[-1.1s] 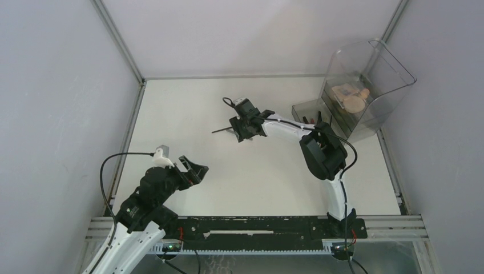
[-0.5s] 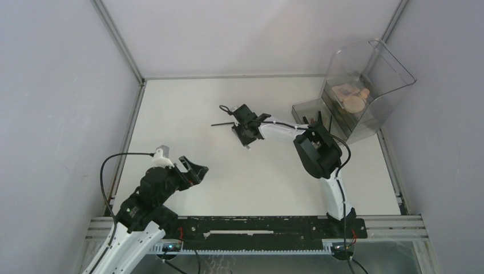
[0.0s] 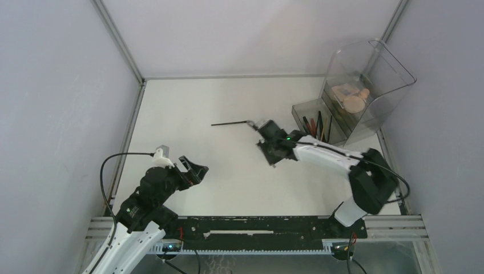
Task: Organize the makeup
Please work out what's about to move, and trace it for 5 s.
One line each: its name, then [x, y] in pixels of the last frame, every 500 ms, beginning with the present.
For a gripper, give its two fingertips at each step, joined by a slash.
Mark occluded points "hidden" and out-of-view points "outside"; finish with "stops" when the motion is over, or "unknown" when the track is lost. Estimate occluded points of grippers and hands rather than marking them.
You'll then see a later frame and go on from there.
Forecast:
thin black makeup pencil: [230, 123] [230, 123] [230, 123] [230, 123] [230, 123] [229, 133] [231, 145] [268, 146] hidden [312, 132] [312, 132]
small silver makeup tube: [268, 157] [312, 133] [312, 133] hidden hidden hidden hidden hidden [312, 133] stops
robot's right gripper: [271, 159]/[271, 159] [314, 125]/[323, 125] [272, 128]/[282, 125] [237, 129]/[248, 122] [221, 122]/[233, 114] [228, 134]/[235, 129] [235, 147]/[235, 147] [273, 148]/[273, 148] [314, 127]/[314, 127] [304, 126]/[304, 126] [300, 133]/[300, 133]

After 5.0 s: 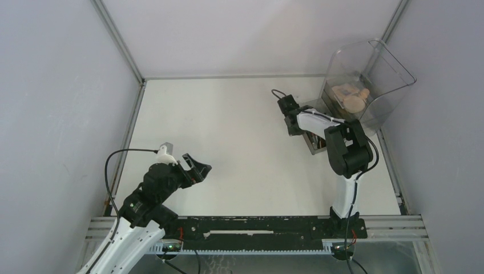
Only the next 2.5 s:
clear organizer drawer: [319, 126] [338, 119] [347, 114] stops
robot's right gripper: [301, 133]/[301, 133] [303, 123]/[303, 123] [325, 119]/[325, 119] [322, 119]/[322, 119] [319, 116]/[319, 116] [253, 133]/[276, 127]

